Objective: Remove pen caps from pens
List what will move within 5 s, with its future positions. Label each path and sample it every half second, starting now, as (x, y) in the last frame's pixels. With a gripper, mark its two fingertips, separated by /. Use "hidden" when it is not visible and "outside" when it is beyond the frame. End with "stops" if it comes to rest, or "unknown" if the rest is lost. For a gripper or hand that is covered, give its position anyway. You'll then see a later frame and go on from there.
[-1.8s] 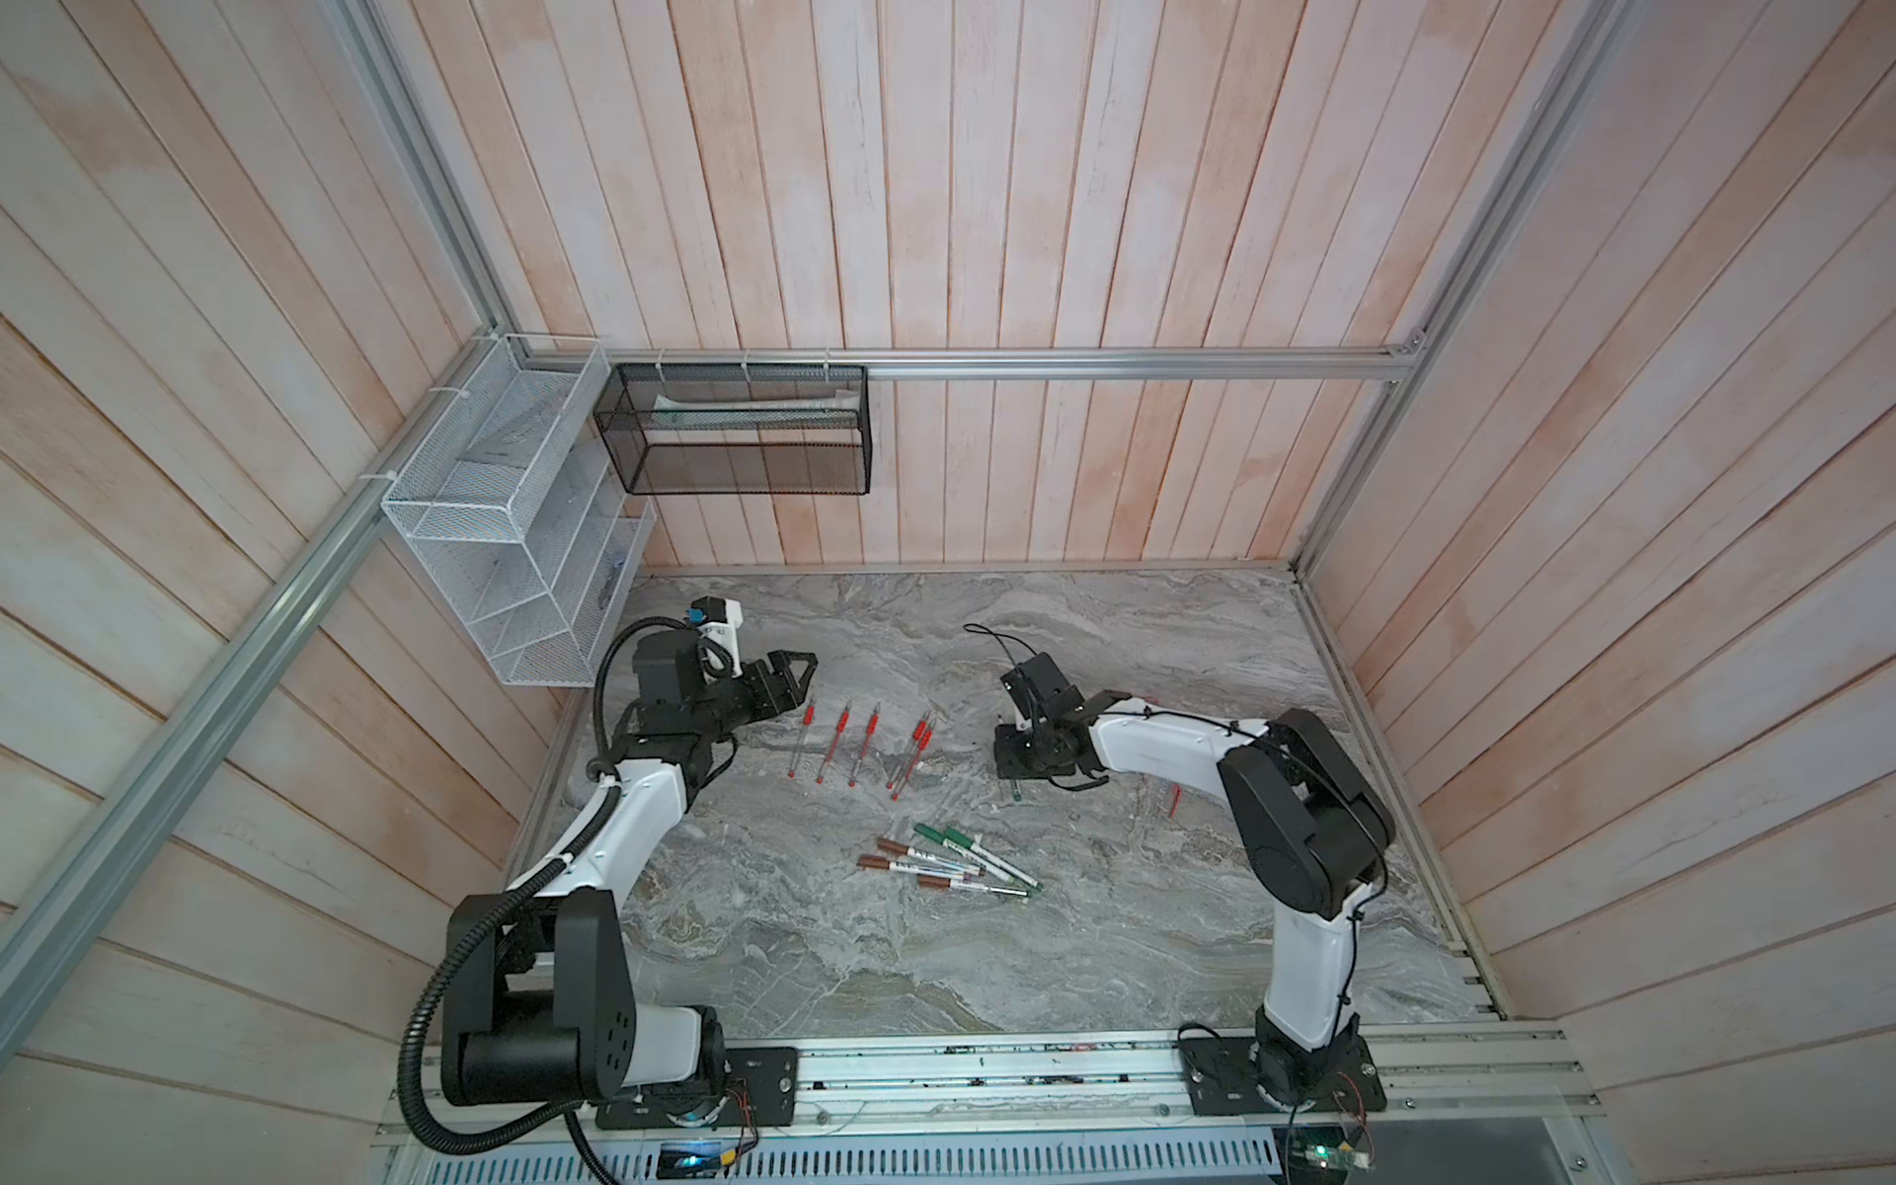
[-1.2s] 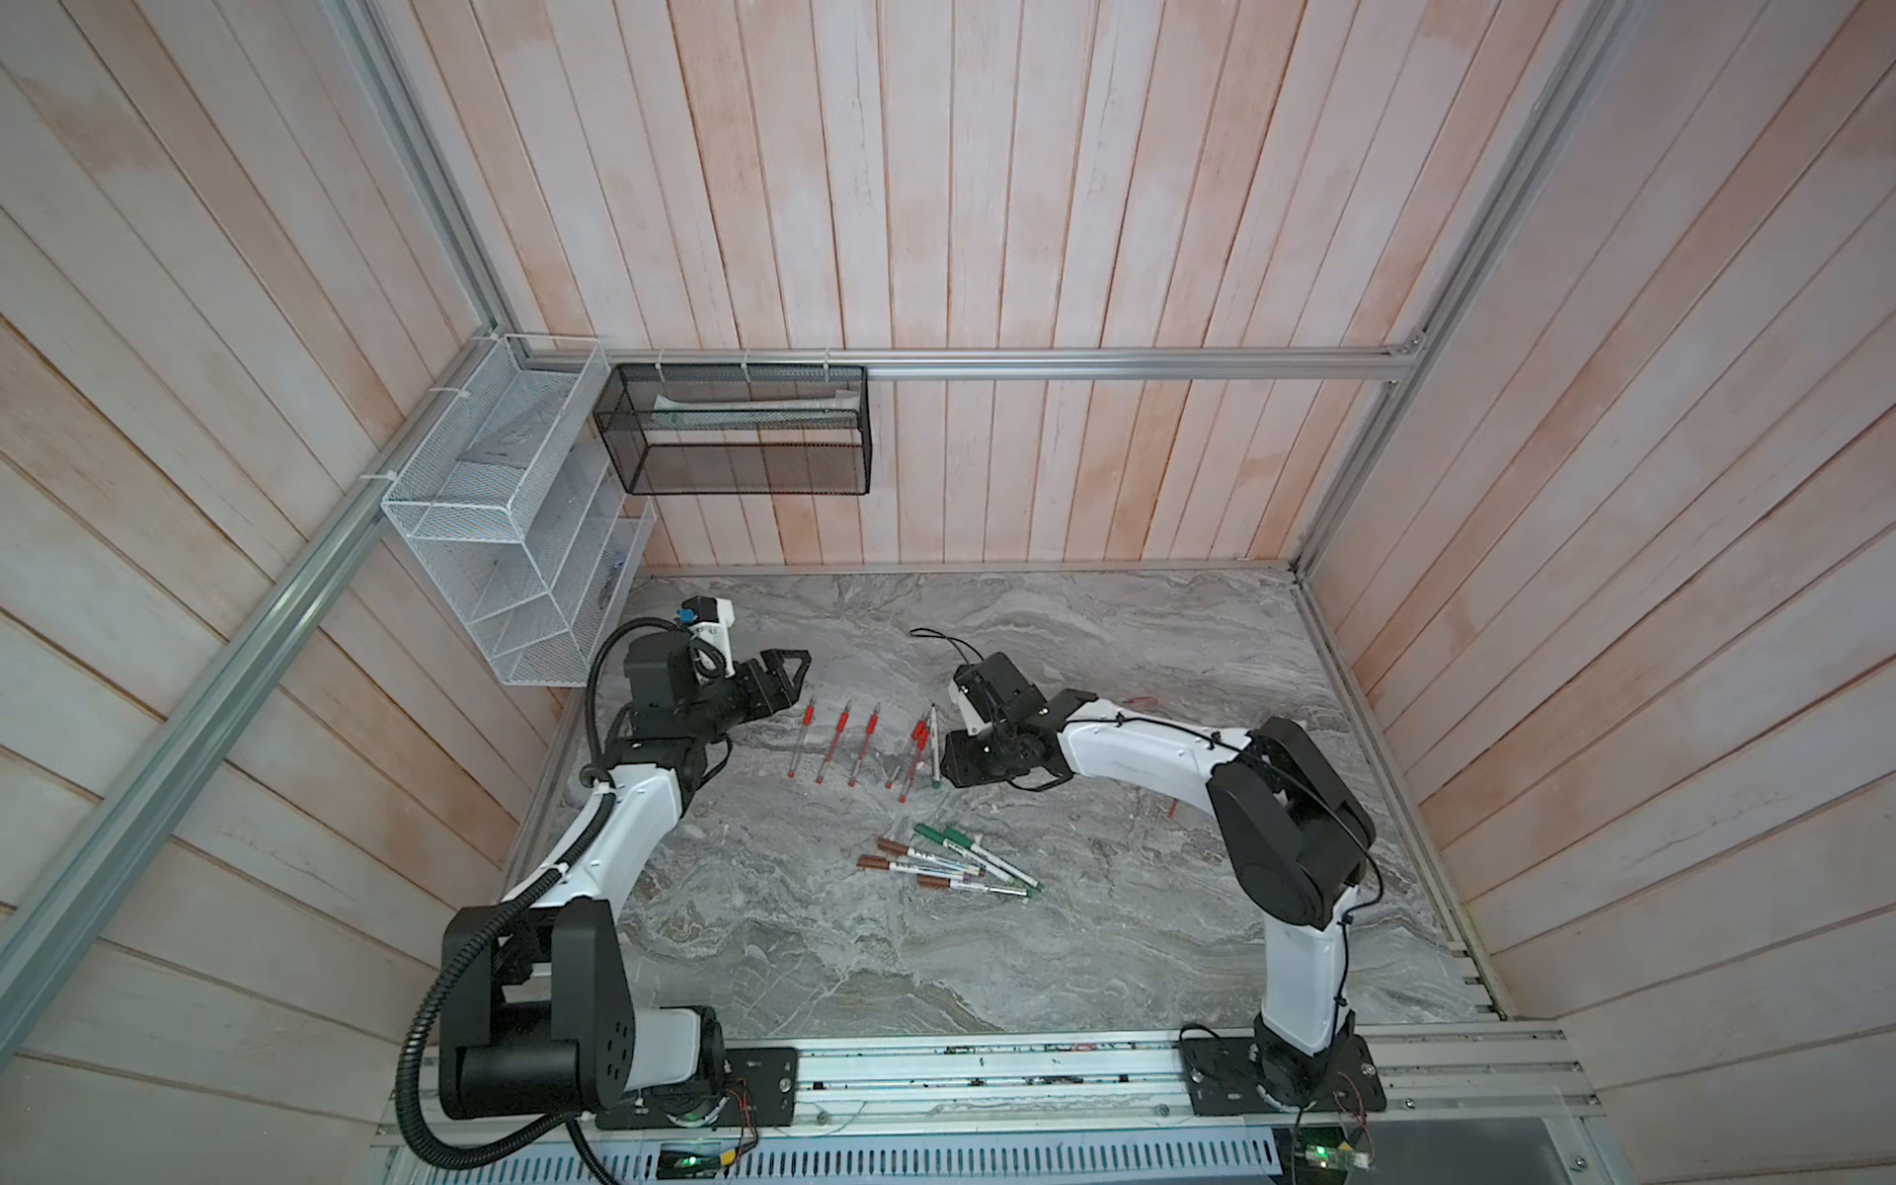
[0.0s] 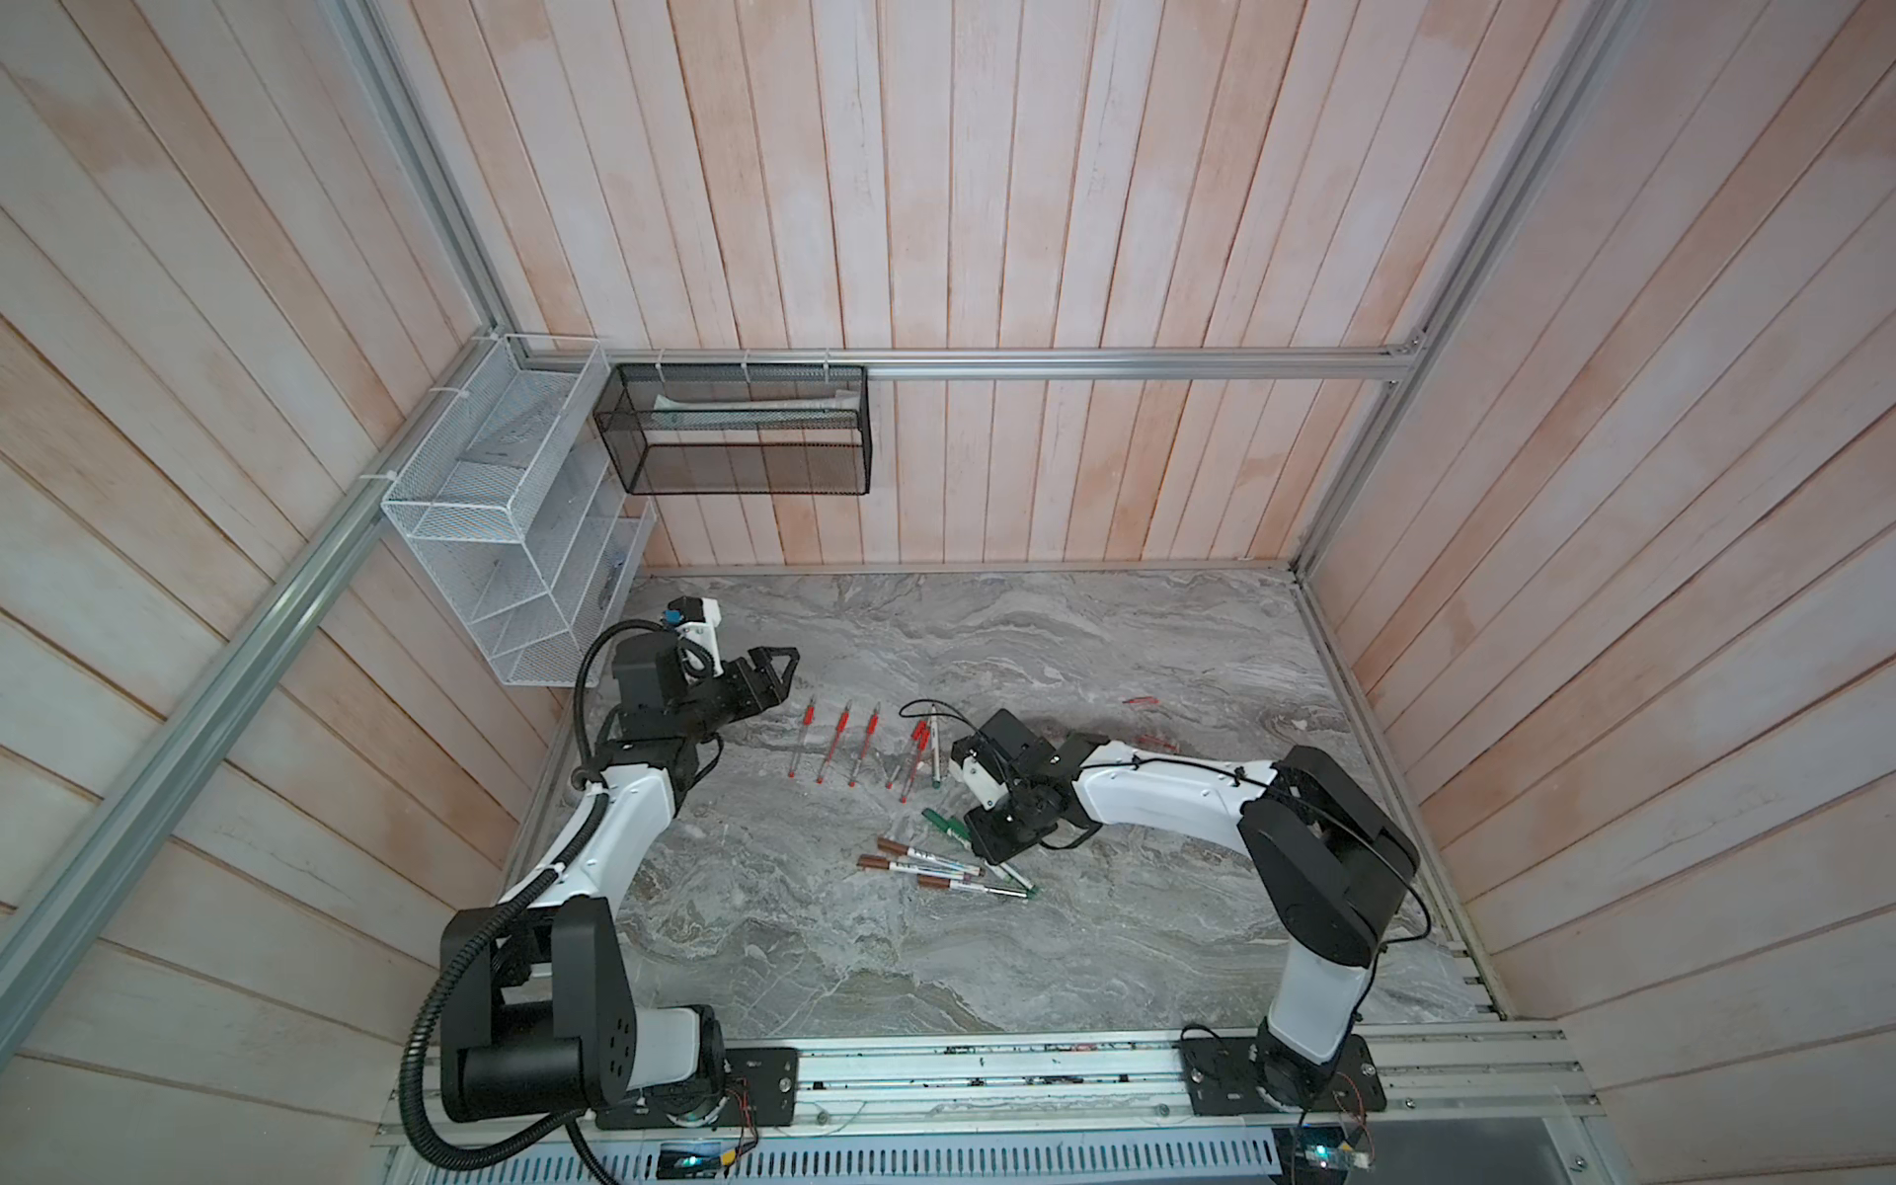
white marker with green cap: (992, 853) (1004, 840) (1018, 832) (1025, 831) (1030, 825) (1031, 766) (995, 716) (960, 690) (938, 688) stops
white marker with green cap: (975, 850) (995, 837) (1009, 832) (1011, 829) (1002, 830) stops
green pen cap: (960, 827) (975, 813) (991, 805) (998, 802) (1007, 795) (1019, 729) (996, 675) (969, 650) stops
green pen cap: (936, 821) (960, 805) stops
robot's left gripper: (753, 669)/(796, 654) (755, 669)/(796, 653) (754, 670)/(796, 654) (753, 671)/(795, 655) (753, 671)/(795, 655) (780, 668)/(816, 657) (908, 708)/(925, 712) (931, 719)/(944, 722) (946, 726)/(951, 728) stops
robot's right gripper: (977, 850)/(988, 844) (995, 838)/(1006, 833) (1011, 834)/(1027, 828) (1018, 825)/(1033, 821) (1022, 827)/(1031, 825) (1025, 761)/(1029, 761) (993, 677)/(995, 678) (957, 685)/(958, 687) (935, 678)/(935, 679) (943, 671)/(945, 674) (962, 628)/(965, 635)

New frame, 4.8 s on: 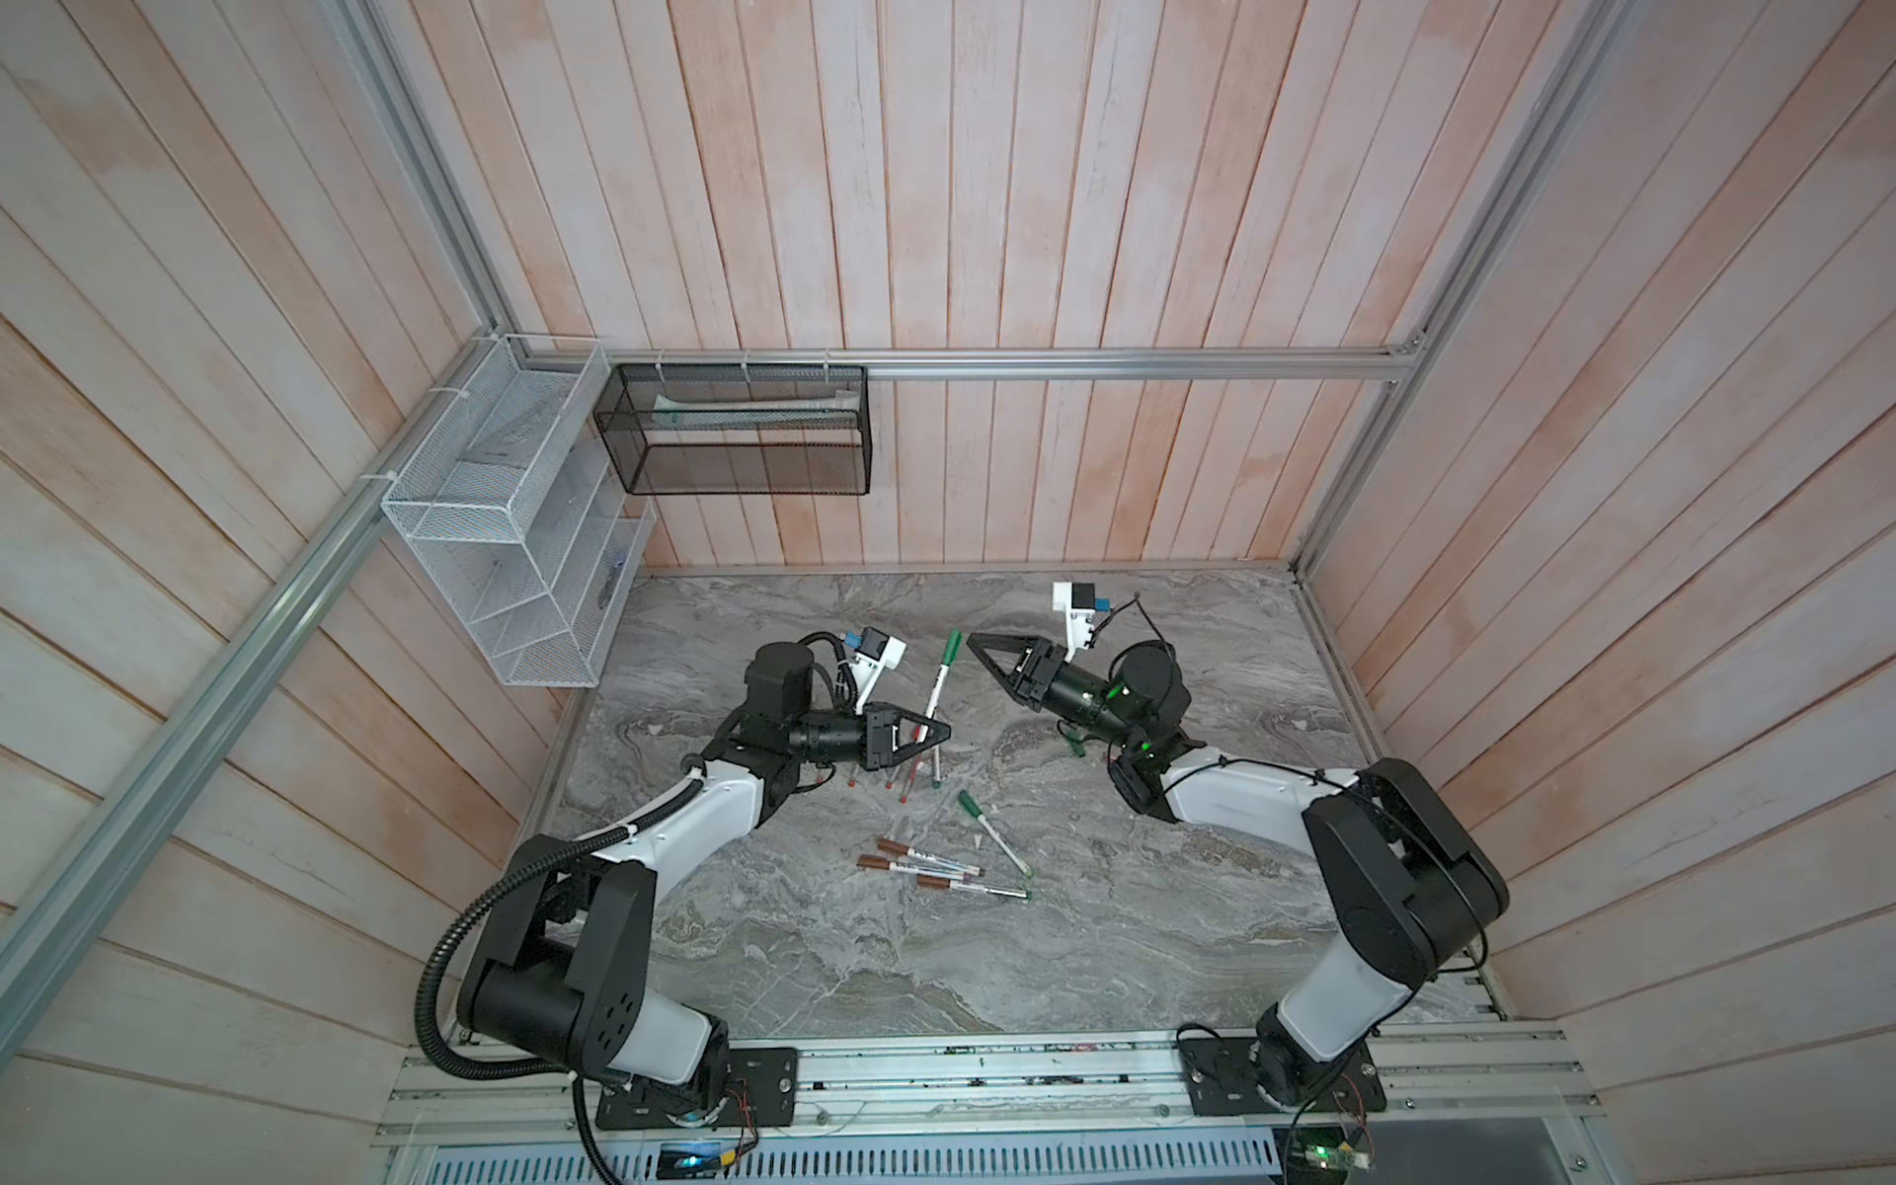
white marker with green cap: (936, 690) (937, 694) (933, 700) (929, 709) (924, 738) (765, 660) (767, 703) (774, 715) (782, 717) (799, 728) (797, 732)
green pen cap: (951, 649) (951, 652) (946, 658) (958, 656) (1078, 595) (1063, 706) (1061, 737) (1063, 748) hidden hidden hidden
robot's left gripper: (946, 731)/(949, 732) (948, 733)/(950, 734) (945, 733)/(953, 737) (950, 735)/(952, 736) (943, 761)/(946, 761) (777, 683)/(783, 682) (778, 730)/(783, 729) (783, 739)/(788, 738) (787, 739)/(792, 738) (782, 733)/(797, 732) (760, 690)/(799, 691)
robot's right gripper: (969, 639)/(972, 645) (943, 634)/(946, 639) (937, 647)/(938, 648) (938, 653)/(939, 654) (1073, 586)/(1074, 587) (1057, 702)/(1061, 704) (1050, 731)/(1056, 732) (1049, 739)/(1067, 741) (1004, 739)/(1029, 737) (954, 800)/(978, 791) (962, 799)/(973, 795)

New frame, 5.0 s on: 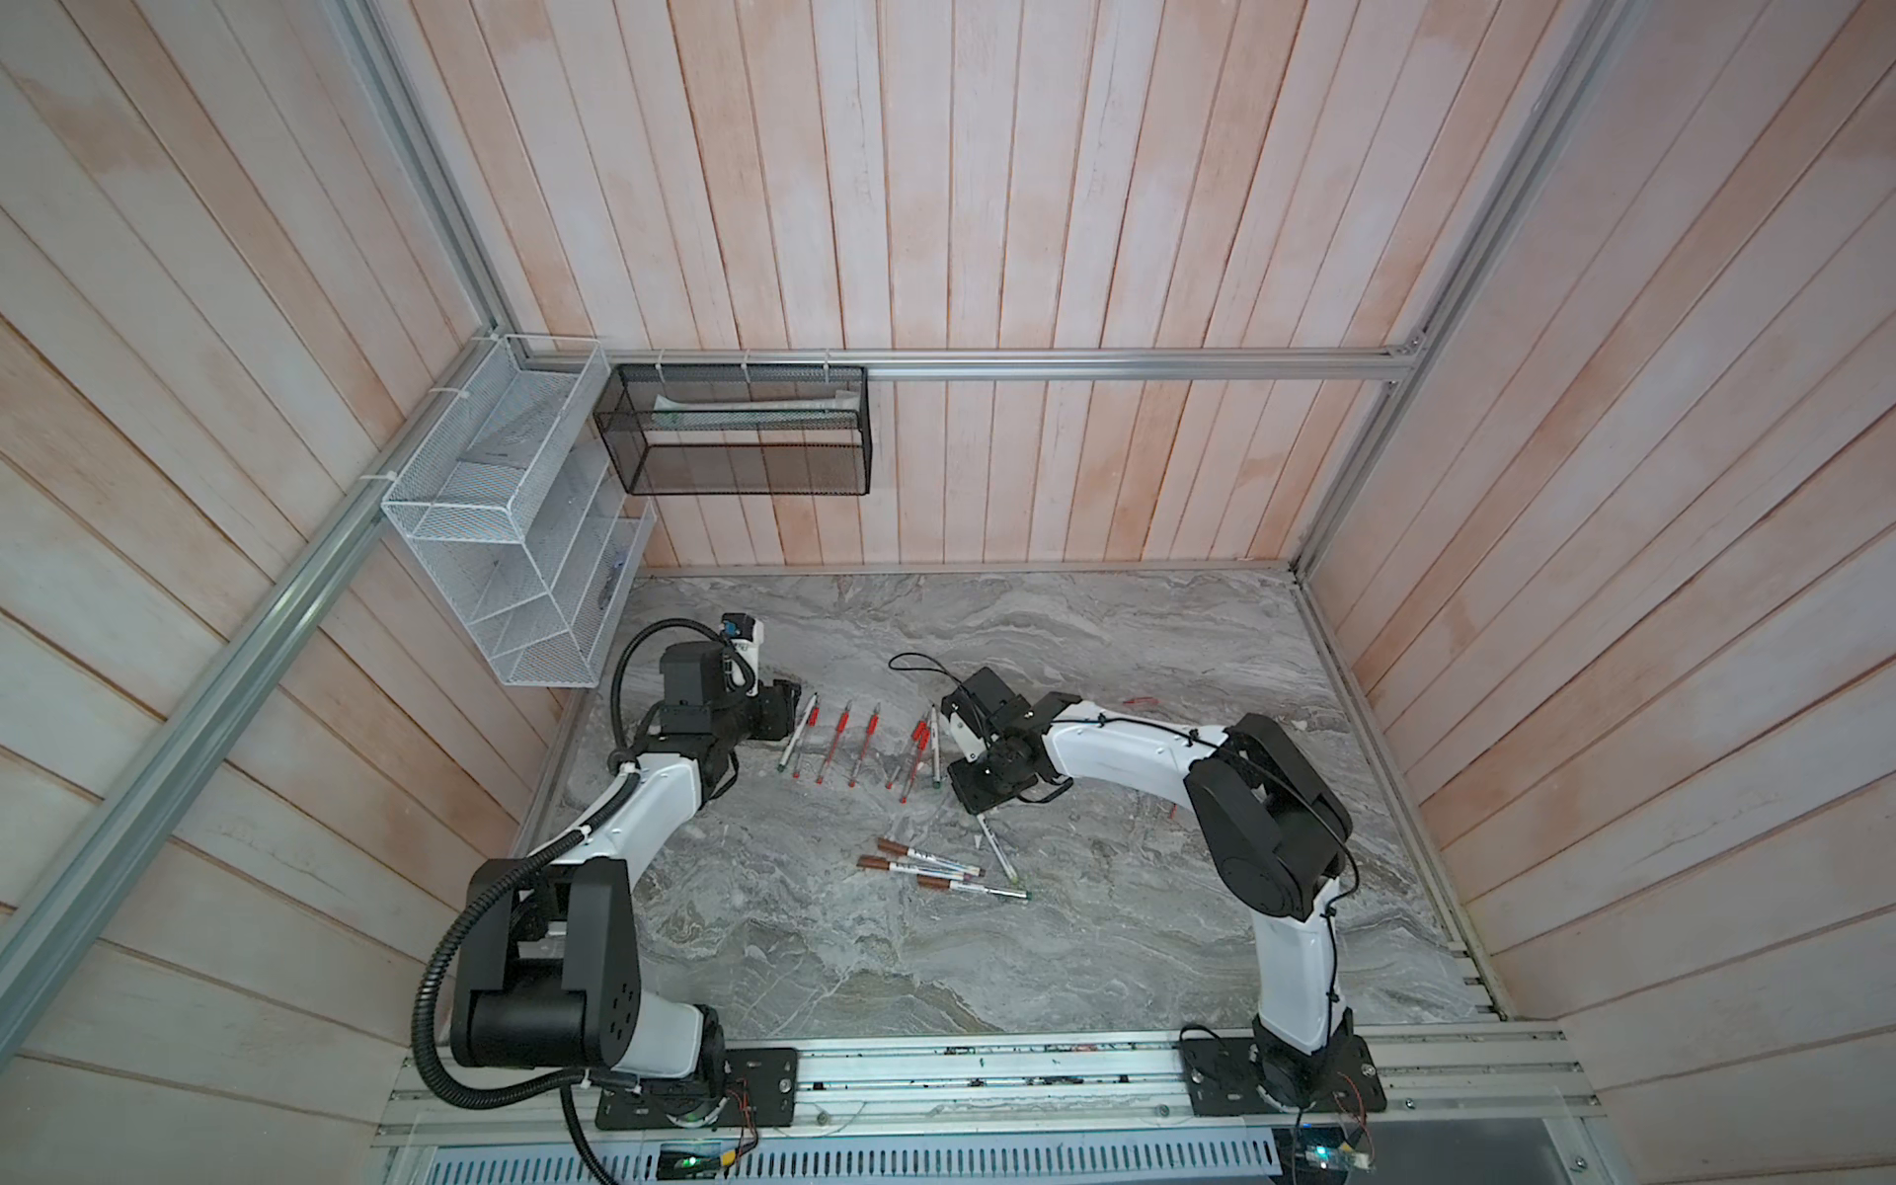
white marker with green cap: (990, 832) (985, 781) (981, 730) (947, 727) (921, 732) (921, 732) (936, 745) (923, 738) (840, 701) (778, 703) (776, 716)
green pen cap: (972, 800) (976, 743) (980, 687) (950, 681) (927, 683) (928, 681) (972, 635) (1035, 599) (1036, 675) (1036, 733) (1043, 748)
robot's left gripper: (759, 688)/(798, 690) (765, 680)/(807, 682) (856, 702)/(880, 705) (920, 730)/(936, 736) (927, 730)/(929, 730) (930, 731)/(932, 732) (938, 733)/(940, 734) (949, 766)/(951, 767) (817, 696)/(821, 697) (775, 704)/(780, 704) (773, 710)/(778, 711)
robot's right gripper: (963, 798)/(972, 795) (994, 772)/(1000, 770) (989, 662)/(993, 663) (938, 658)/(941, 659) (923, 667)/(926, 668) (913, 671)/(917, 674) (933, 670)/(935, 671) (1040, 564)/(1041, 565) (1029, 684)/(1034, 685) (1031, 733)/(1037, 733) (1038, 748)/(1044, 748)

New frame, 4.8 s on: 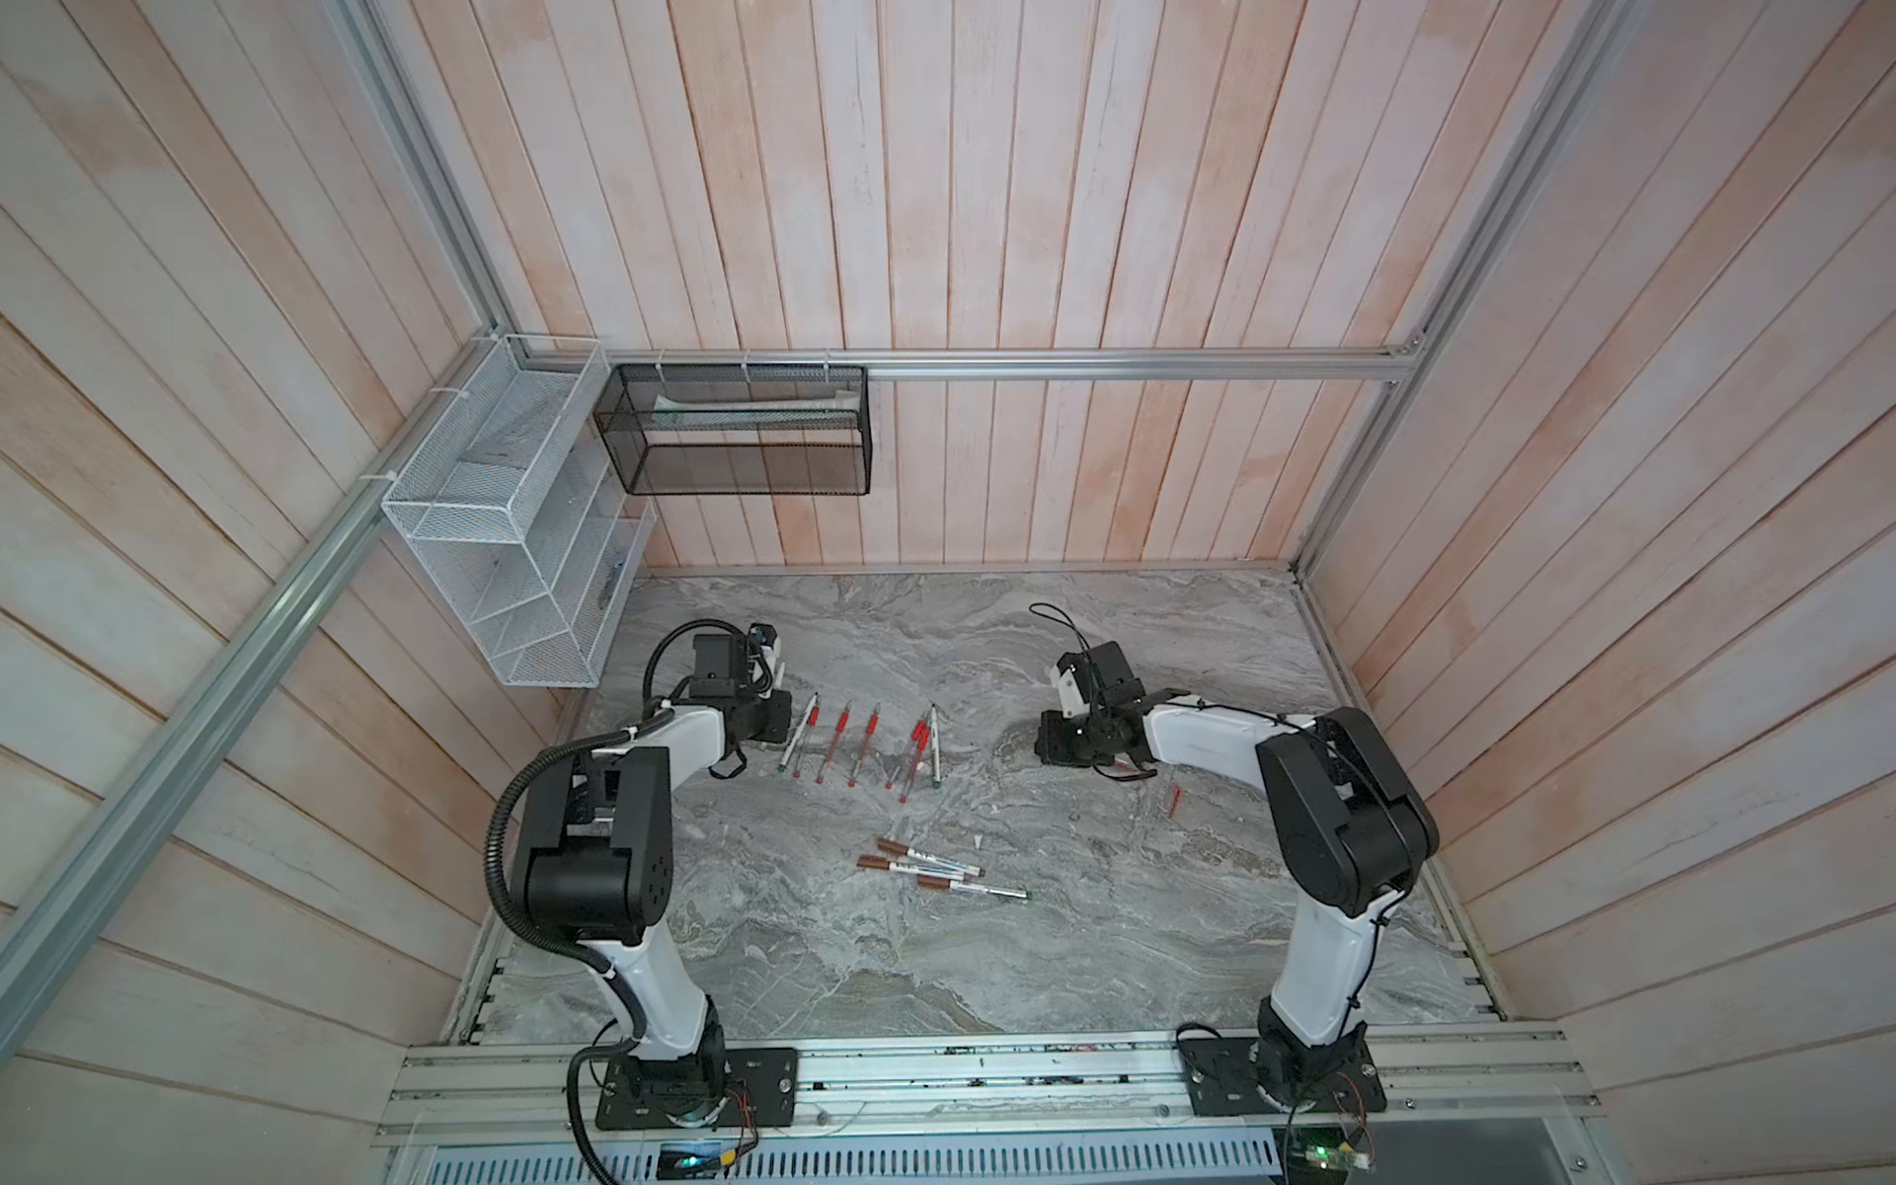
white marker with brown cap: (927, 859) (927, 859) (927, 859) (927, 859) (927, 859) (927, 859) (931, 847) (940, 812) (949, 752) (937, 714) (910, 714)
brown pen cap: (892, 847) (892, 847) (892, 847) (892, 847) (892, 847) (892, 847) (895, 833) (907, 792) (928, 719) (932, 671) (906, 670)
robot's left gripper: (772, 708)/(777, 709) (775, 713)/(780, 713) (776, 719)/(783, 720) (763, 706)/(784, 709) (739, 683)/(794, 689) (720, 677)/(777, 679) (716, 675)/(771, 674) (711, 672)/(766, 670) (745, 670)/(788, 669) (840, 693)/(865, 700) (888, 718)/(906, 726)
robot's right gripper: (1037, 748)/(1043, 748) (1035, 746)/(1050, 747) (1014, 717)/(1035, 715) (930, 811)/(950, 797) (914, 844)/(930, 824) (897, 846)/(910, 826) (901, 840)/(907, 829) (913, 815)/(916, 811) (939, 708)/(943, 706) (930, 673)/(932, 673) (906, 676)/(906, 677)

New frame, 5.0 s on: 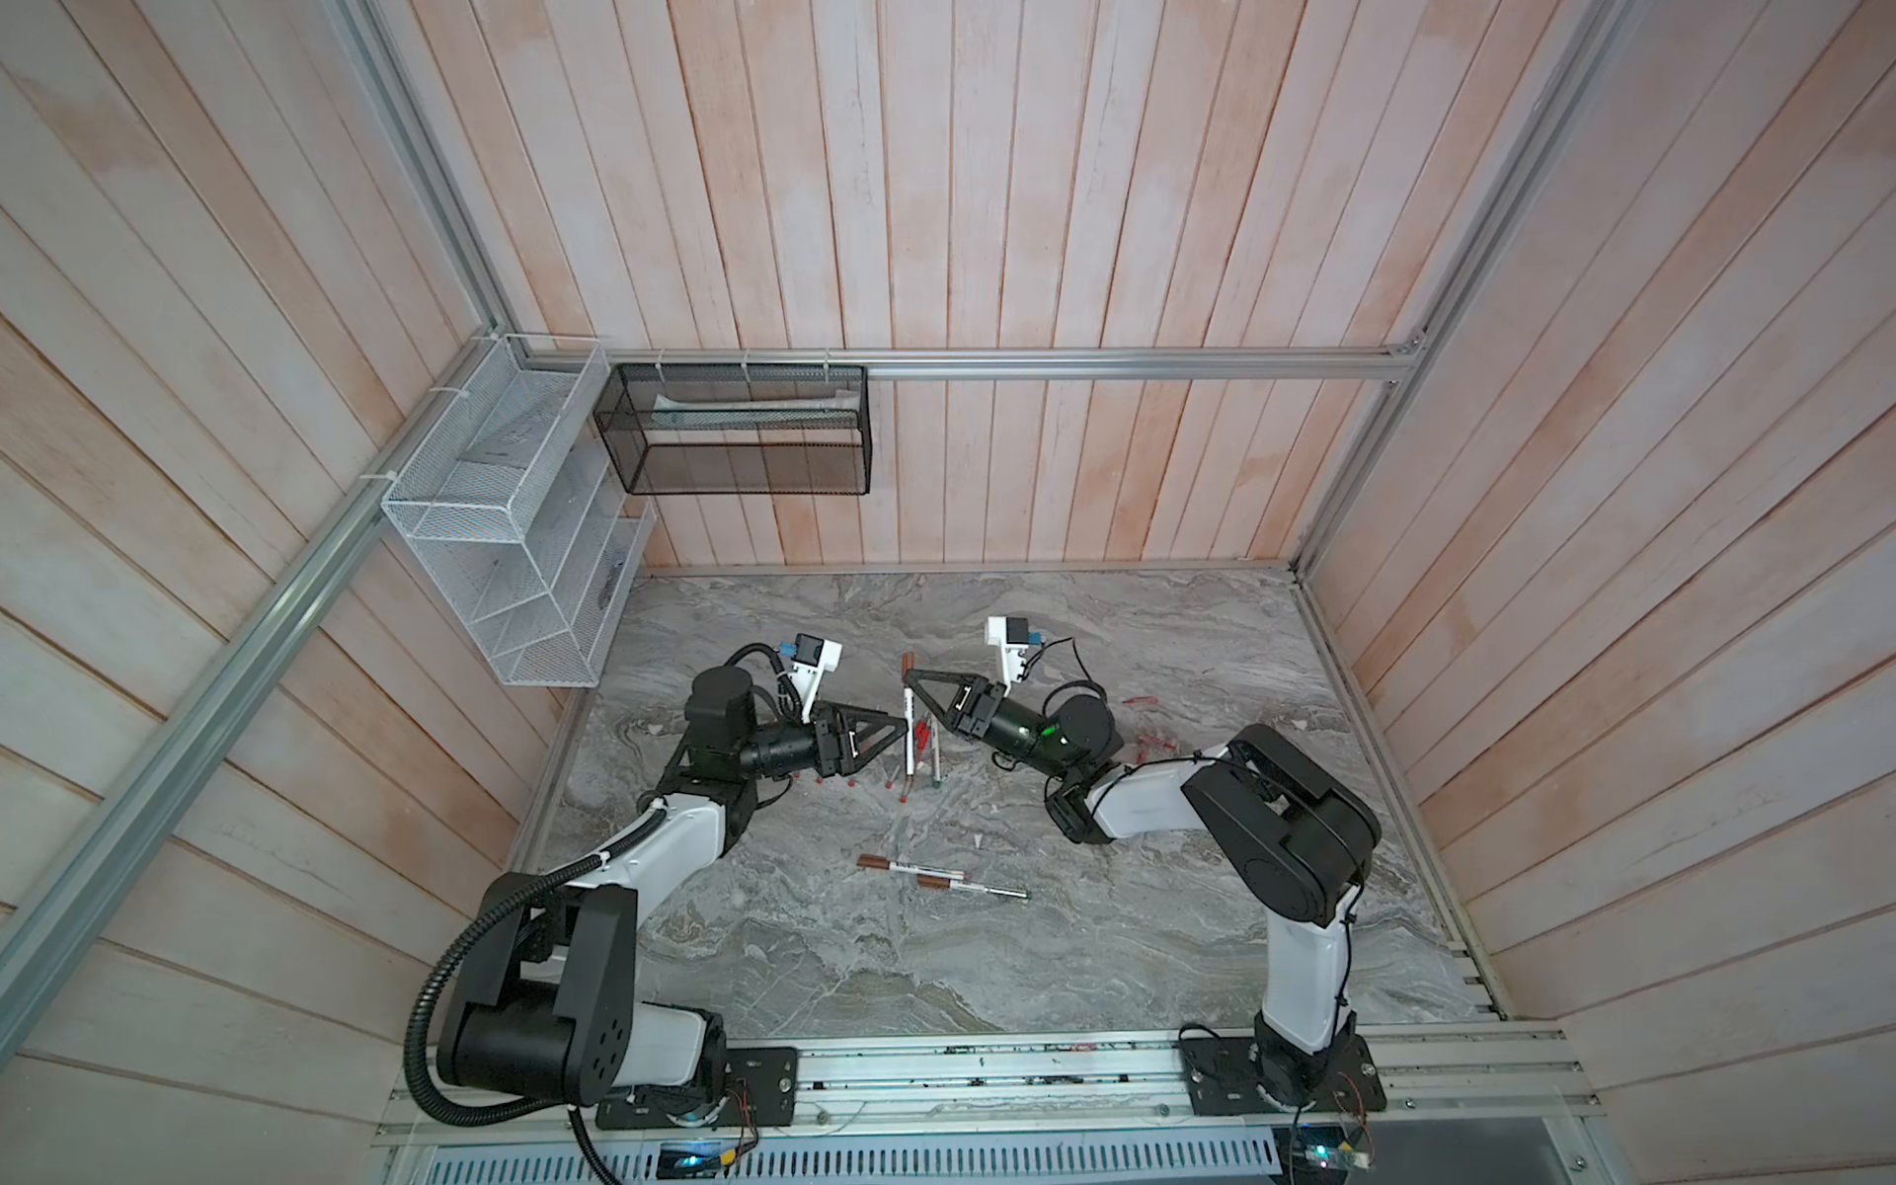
white marker with brown cap: (910, 714) (898, 720) (899, 727) (905, 736) (917, 757) (843, 725) (763, 704) (732, 717) stops
brown pen cap: (906, 670) (892, 675) (895, 683) (906, 689) (985, 639) (1052, 672) (1076, 761) (1081, 803) (1081, 803) hidden hidden
robot's left gripper: (888, 718)/(906, 726) (901, 719)/(908, 723) (904, 727)/(906, 729) (911, 737)/(912, 739) (948, 781)/(950, 783) (854, 703)/(858, 705) (754, 698)/(760, 699) (719, 705)/(725, 706) (733, 713)/(738, 714) (730, 703)/(753, 705) (706, 677)/(765, 683)
robot's right gripper: (906, 676)/(906, 677) (892, 681)/(892, 682) (892, 686)/(893, 687) (894, 685)/(895, 685) (1011, 587)/(1011, 587) (1046, 652)/(1050, 653) (1079, 773)/(1085, 774) (1083, 804)/(1089, 805) (1077, 779)/(1105, 778) (948, 810)/(973, 787) (878, 857)/(895, 825)

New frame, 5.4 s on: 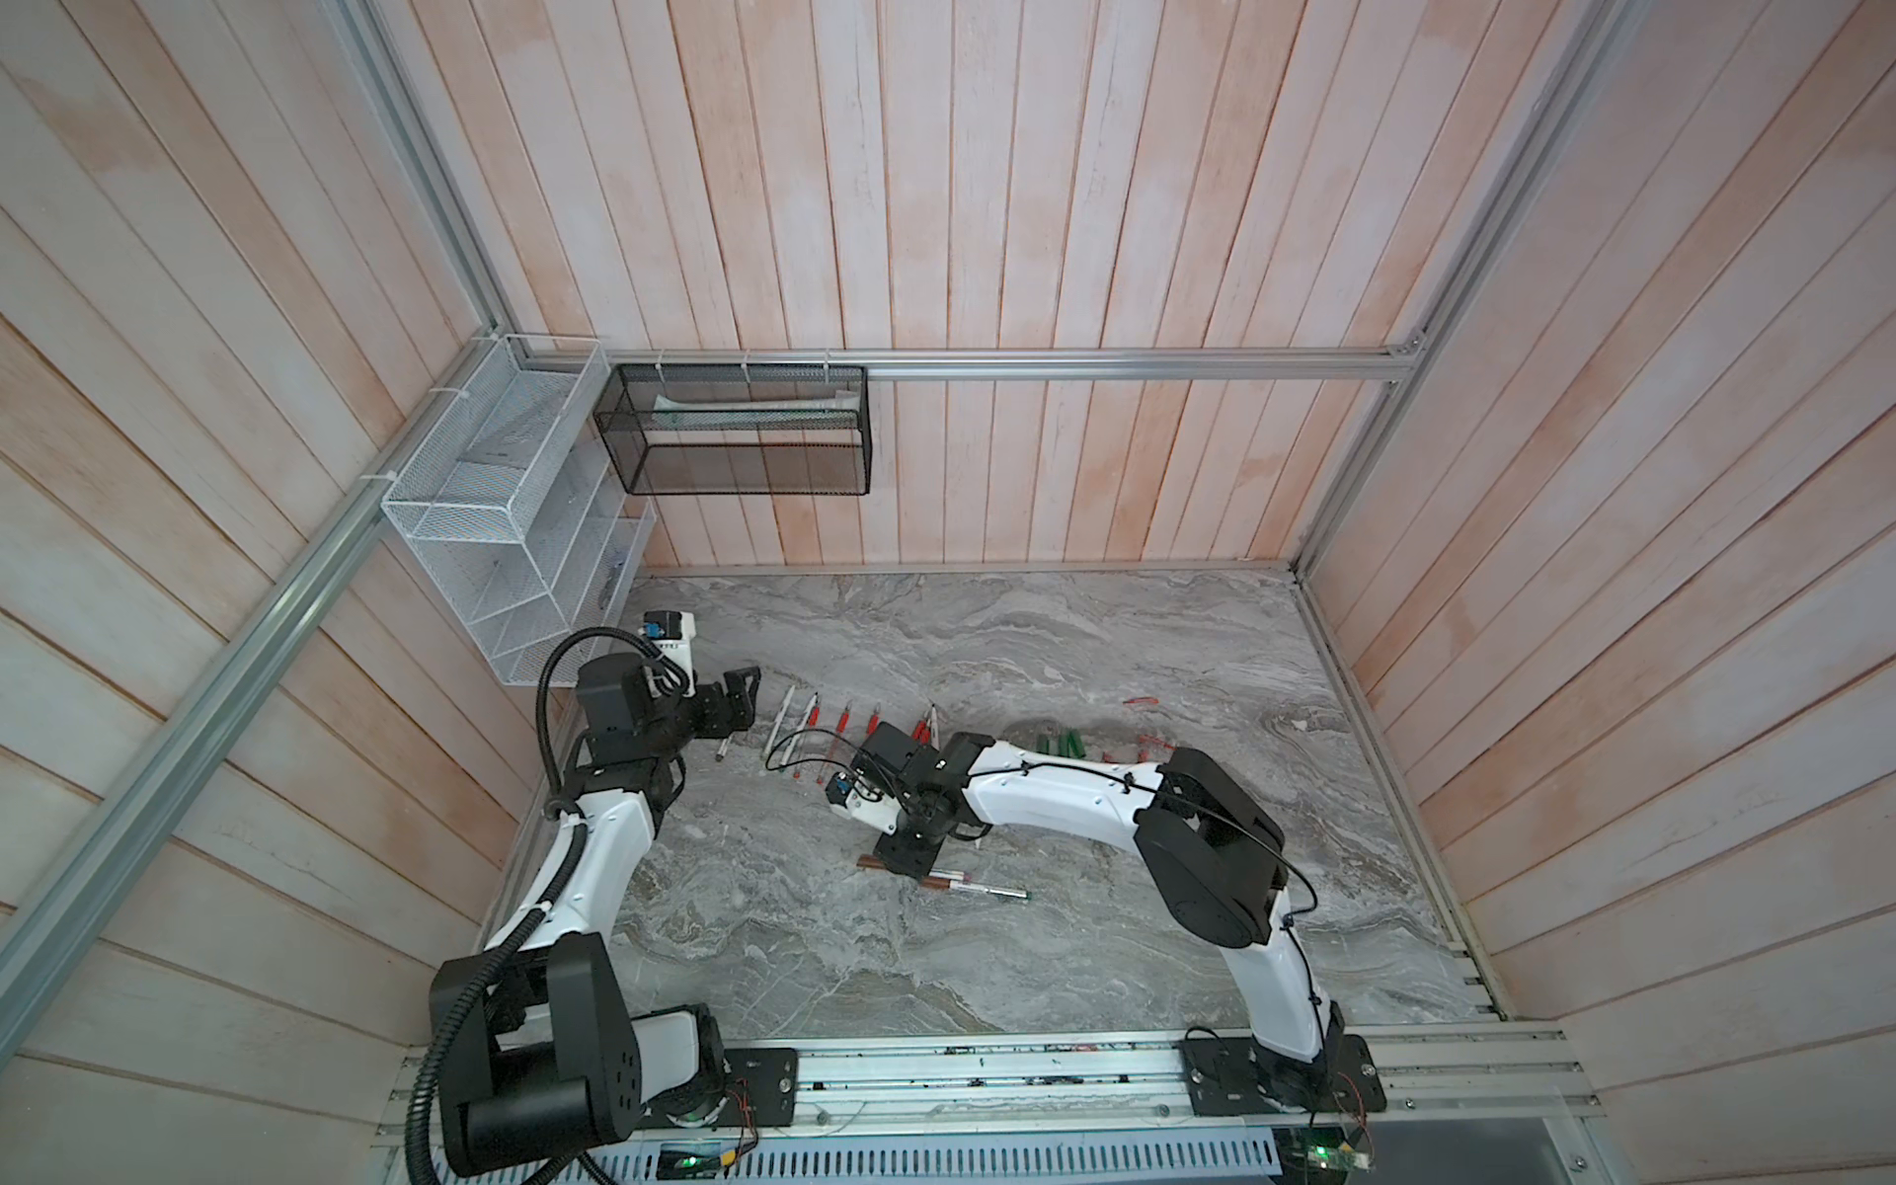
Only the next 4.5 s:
white marker with brown cap: (910, 868) (913, 861) (929, 797) (952, 716) (949, 676) (914, 693) (896, 701) (897, 716) (904, 735) (910, 744)
robot's left gripper: (698, 674)/(757, 672) (695, 675)/(753, 670) (698, 674)/(754, 669) (770, 678)/(800, 678) (861, 696)/(876, 712) (901, 721)/(908, 733) (904, 725)/(905, 726) (904, 734)/(907, 736) (910, 750)/(913, 753) (936, 758)/(939, 762)
robot's right gripper: (890, 869)/(904, 840) (896, 866)/(901, 852) (914, 811)/(917, 807) (976, 659)/(979, 658) (949, 658)/(950, 658) (913, 677)/(913, 678) (893, 688)/(892, 688) (914, 665)/(922, 669) (906, 672)/(909, 673) (962, 669)/(965, 671)

